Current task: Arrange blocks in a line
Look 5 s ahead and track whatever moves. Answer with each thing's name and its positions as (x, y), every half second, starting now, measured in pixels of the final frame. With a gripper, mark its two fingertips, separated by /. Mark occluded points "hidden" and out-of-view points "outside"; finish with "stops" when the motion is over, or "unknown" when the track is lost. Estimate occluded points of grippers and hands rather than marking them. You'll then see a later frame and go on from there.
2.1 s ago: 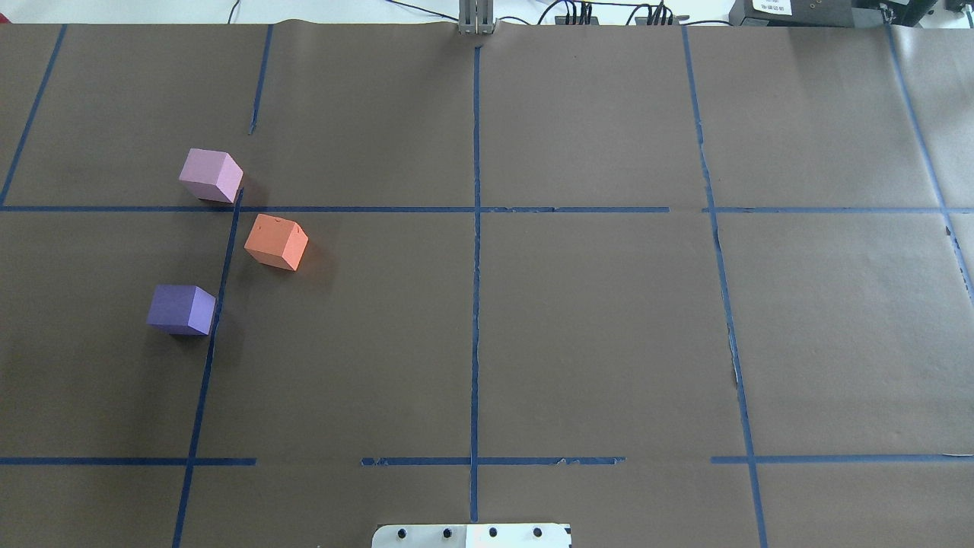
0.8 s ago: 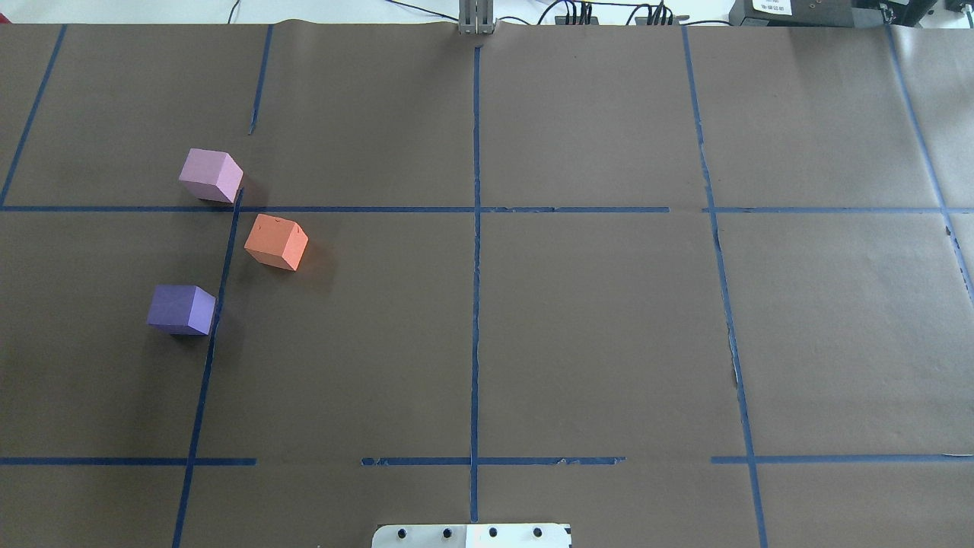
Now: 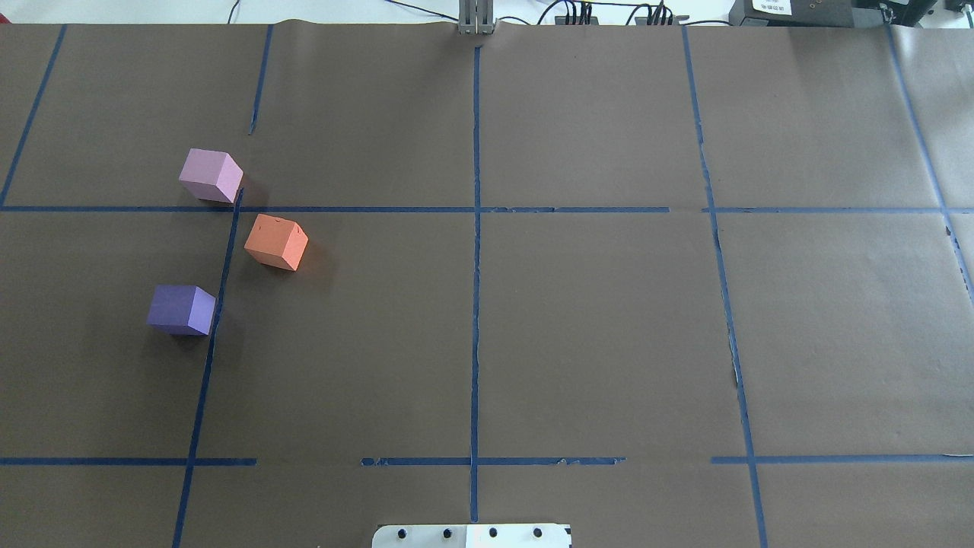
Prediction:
orange block: (275, 242) (275, 242) (275, 242) (275, 242) (275, 242) (275, 242) (275, 242) (275, 242) (276, 242) (262, 224) (228, 201)
robot's left gripper: outside outside/(33, 152) (115, 170)/(172, 175) (196, 200)/(252, 208) (229, 215)/(282, 228) (242, 228)/(292, 241) (244, 232)/(294, 244) (245, 236)/(295, 247) (251, 242)/(296, 252) (257, 230)/(289, 237) (210, 200)/(242, 206)

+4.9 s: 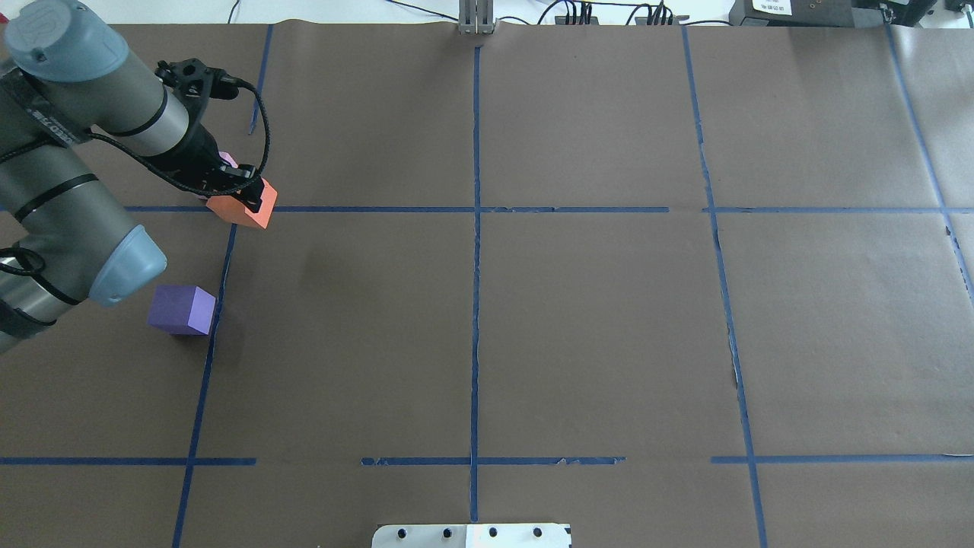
orange block: (242, 199) (180, 210) (162, 227) (180, 230) (192, 233) (195, 237) stops
robot's left gripper: (222, 201)/(255, 208) (154, 210)/(187, 214) (142, 228)/(174, 231) (159, 231)/(190, 234) (172, 235)/(203, 237) (175, 238)/(205, 241) (178, 241)/(208, 244) (166, 238)/(215, 242) (153, 218)/(205, 222) (99, 180)/(156, 182) (8, 199)/(70, 195)

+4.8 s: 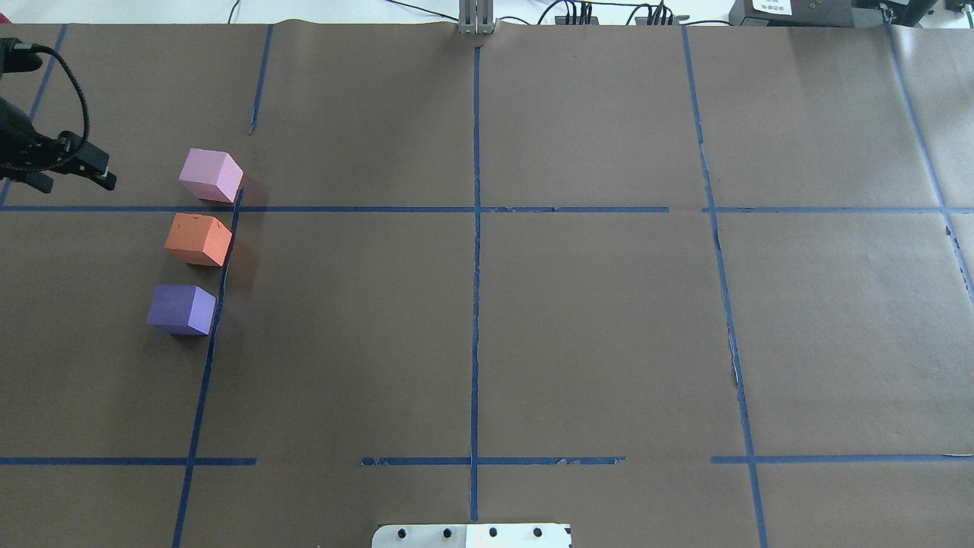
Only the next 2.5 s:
robot's left gripper: (52, 184)/(112, 183) outside/(8, 192) outside outside outside outside

